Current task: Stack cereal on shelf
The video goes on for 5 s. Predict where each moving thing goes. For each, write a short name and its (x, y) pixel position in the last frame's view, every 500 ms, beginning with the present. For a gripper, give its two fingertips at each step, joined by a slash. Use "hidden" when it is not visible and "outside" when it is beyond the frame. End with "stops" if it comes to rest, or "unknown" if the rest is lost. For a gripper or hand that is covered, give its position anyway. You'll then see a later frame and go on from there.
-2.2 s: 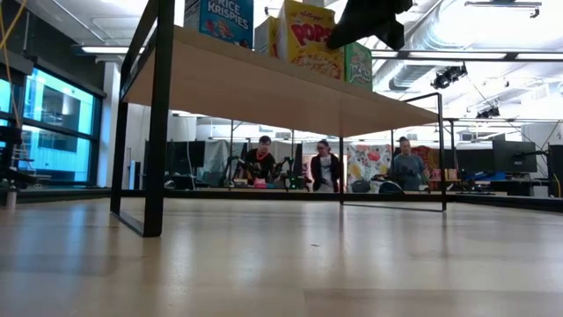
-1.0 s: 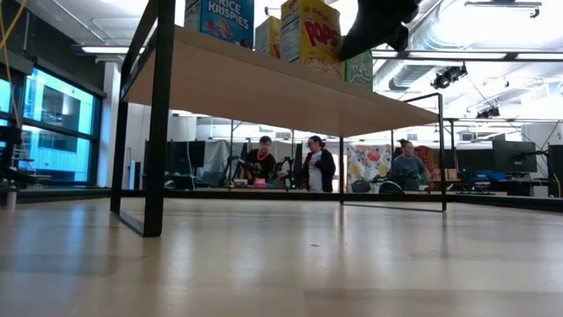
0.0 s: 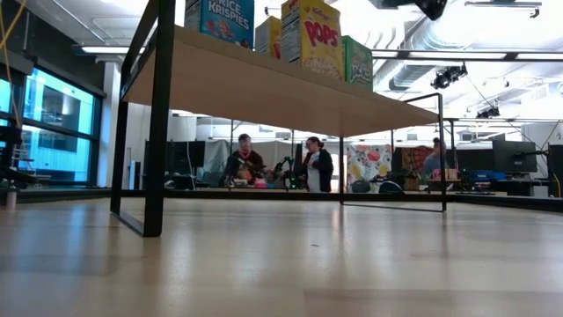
robot's right gripper: (381, 6)/(381, 6) outside outside outside outside (382, 22)/(382, 22) (384, 27)/(384, 27) stops

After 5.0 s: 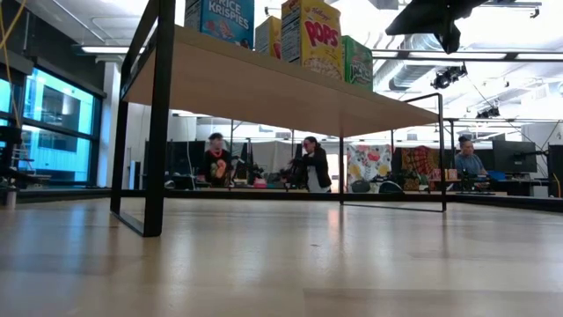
blue Rice Krispies box: hidden hidden hidden (239, 5) (254, 10) (257, 11) (257, 11) (257, 11) (257, 11) (255, 13) (251, 16)
robot's right gripper: (385, 31)/(385, 31) (385, 31)/(385, 31) (385, 32)/(385, 32) (385, 32)/(385, 32) (385, 32)/(385, 32) (383, 34)/(383, 34) (383, 4)/(383, 4) outside outside (288, 18)/(288, 18) (266, 18)/(266, 18)

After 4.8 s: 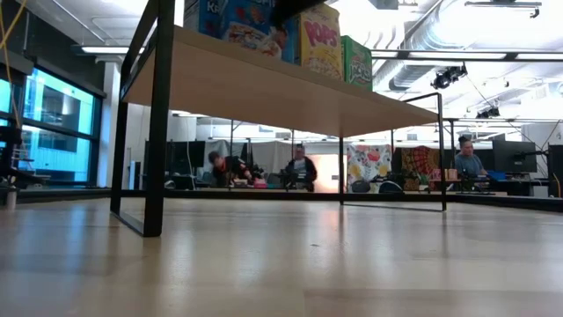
robot's left gripper: outside outside outside outside outside outside outside outside (125, 16)/(125, 16) (132, 32)/(132, 32) (133, 61)/(133, 61)
robot's right gripper: (273, 21)/(273, 21) (259, 12)/(259, 12) (252, 10)/(252, 10) (251, 12)/(251, 12) outside outside outside outside outside outside outside

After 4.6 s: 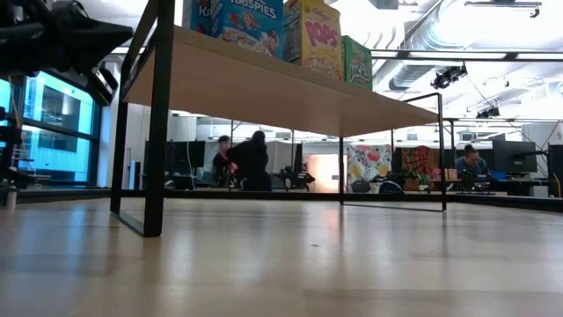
robot's left gripper: (132, 32)/(132, 32) (133, 64)/(133, 64) (135, 70)/(135, 70) (135, 72)/(135, 72) (138, 78)/(138, 78) stops
robot's right gripper: outside outside outside (458, 5)/(458, 5) (455, 85)/(455, 85) (450, 98)/(450, 98) stops

